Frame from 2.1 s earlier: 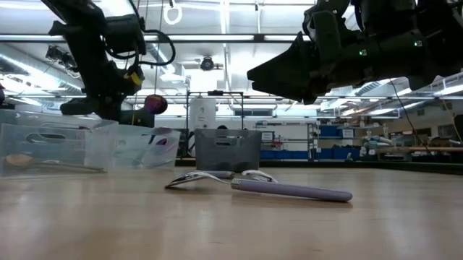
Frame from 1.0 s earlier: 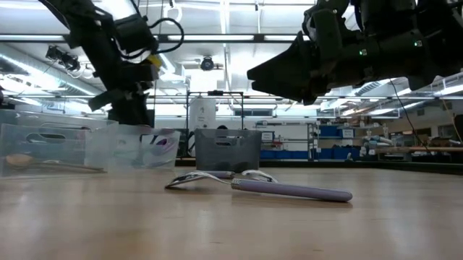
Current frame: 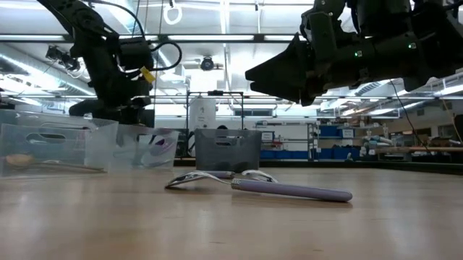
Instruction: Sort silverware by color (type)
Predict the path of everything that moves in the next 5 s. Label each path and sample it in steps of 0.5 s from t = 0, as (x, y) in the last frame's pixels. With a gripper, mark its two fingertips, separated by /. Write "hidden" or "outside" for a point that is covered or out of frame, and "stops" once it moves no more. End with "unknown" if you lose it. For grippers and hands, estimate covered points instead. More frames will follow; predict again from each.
iridescent spoon with teal handle: (132, 143) (139, 144) (146, 144) (149, 140) (146, 133) (144, 136) (143, 139) (144, 142) (149, 141) (152, 136) (132, 121)
clear plastic bin: (56, 144) (67, 144) (76, 144) stops
clear plastic bin: (132, 148) (139, 148) (143, 148) (143, 148) (142, 148) (140, 148) (138, 148) stops
wooden spoon: (52, 164) (64, 164) (74, 164) stops
robot's left gripper: (137, 142)/(124, 147) (153, 144)/(142, 149) (164, 145)/(157, 149) (162, 146)/(162, 146) (156, 133)/(156, 133) (143, 126)/(143, 126) (146, 125)/(143, 126) (158, 128)/(154, 131) (161, 148)/(158, 152) (162, 142)/(161, 142) (142, 123)/(141, 123)

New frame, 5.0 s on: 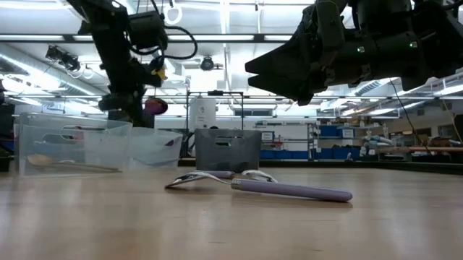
iridescent spoon with teal handle: (132, 121) (130, 103) (132, 117) (138, 120) (137, 123) (131, 131) (124, 140) (122, 142) (122, 141) (126, 140) (133, 140)
robot's left gripper: (142, 123)/(141, 123) (138, 109)/(138, 109) (134, 123)/(134, 124) (141, 123)/(141, 123) (142, 139)/(142, 139) (144, 132)/(145, 137) (127, 136)/(128, 138) (117, 147)/(117, 151) (117, 148)/(117, 149) (126, 130)/(126, 130) (140, 130)/(140, 130)
robot's right gripper: (246, 68)/(248, 83) (246, 69)/(248, 83) (246, 69)/(248, 83) (246, 69)/(248, 82) (246, 64)/(247, 78) (246, 64)/(247, 78) (246, 64)/(247, 78) (246, 64)/(247, 78) (246, 64)/(247, 78) (246, 63)/(247, 78) (250, 58)/(249, 74)

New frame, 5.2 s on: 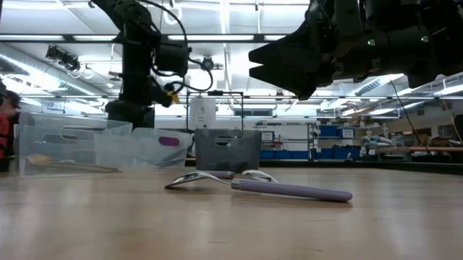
iridescent spoon with teal handle: (135, 139) (137, 144) (141, 152) stops
spoon with lavender handle: (234, 176) (234, 176) (234, 176) (234, 176) (234, 176) (234, 176) (234, 176) (233, 176) (228, 172) (218, 165) (211, 145)
robot's left gripper: (136, 138)/(136, 138) (142, 137)/(141, 138) (144, 134)/(138, 138) (172, 107)/(169, 111) (194, 124)/(189, 128) (220, 145)/(214, 150) (237, 162)/(228, 165) (246, 178)/(235, 183) (234, 196)/(233, 196) (219, 165)/(219, 165) (220, 138)/(220, 138)
robot's right gripper: (250, 58)/(249, 74) (249, 56)/(249, 72) (249, 56)/(249, 72) (249, 60)/(249, 75) (257, 77)/(260, 88) (272, 84)/(272, 95) (280, 91)/(279, 101) stops

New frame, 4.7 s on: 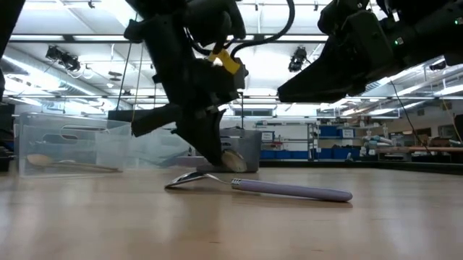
spoon with lavender handle: (213, 161) (209, 135) (206, 108) (210, 103) (219, 115) (225, 142) hidden hidden hidden hidden hidden
spoon with lavender handle: (259, 187) (259, 187) (259, 187) (259, 187) (259, 187) (259, 187) (259, 187) (259, 187) (259, 187) (259, 187) (243, 181)
robot's left gripper: (220, 163)/(220, 164) (219, 115)/(219, 115) (216, 89)/(216, 89) (220, 100)/(220, 100) (227, 114)/(227, 114) (228, 133)/(227, 135) (230, 111)/(225, 119) (235, 114)/(225, 116) (249, 143)/(242, 144) (247, 186)/(233, 193) (235, 209)/(231, 213)
robot's right gripper: (279, 93)/(280, 100) (281, 78)/(285, 83) (291, 72)/(295, 74) (291, 75)/(295, 77) (292, 75)/(296, 78) (290, 70)/(293, 75) (289, 71)/(293, 75) (290, 69)/(294, 72) (287, 76)/(291, 79) (303, 72)/(304, 77) (305, 75)/(306, 79)

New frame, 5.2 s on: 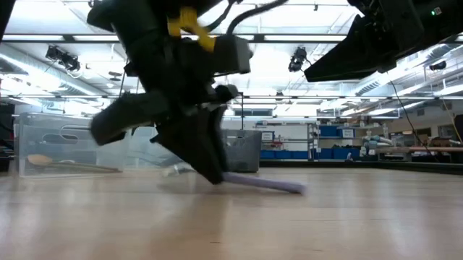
spoon with lavender handle: (234, 178) (226, 106) (223, 104) (221, 121) hidden hidden hidden hidden hidden hidden hidden
robot's left gripper: (230, 181)/(227, 184) (225, 104)/(225, 105) (213, 116)/(215, 116) (219, 121)/(222, 120) (224, 129)/(237, 124) (210, 97)/(219, 93) (178, 54)/(178, 48) (133, 53)/(131, 49) (113, 59)/(110, 56) stops
robot's right gripper: (306, 75)/(307, 80) (305, 73)/(308, 77) (299, 78)/(304, 85) (299, 78)/(303, 86) (296, 73)/(300, 82) (312, 62)/(313, 72) (330, 55)/(330, 65) (344, 60)/(345, 69) (347, 58)/(349, 67) stops

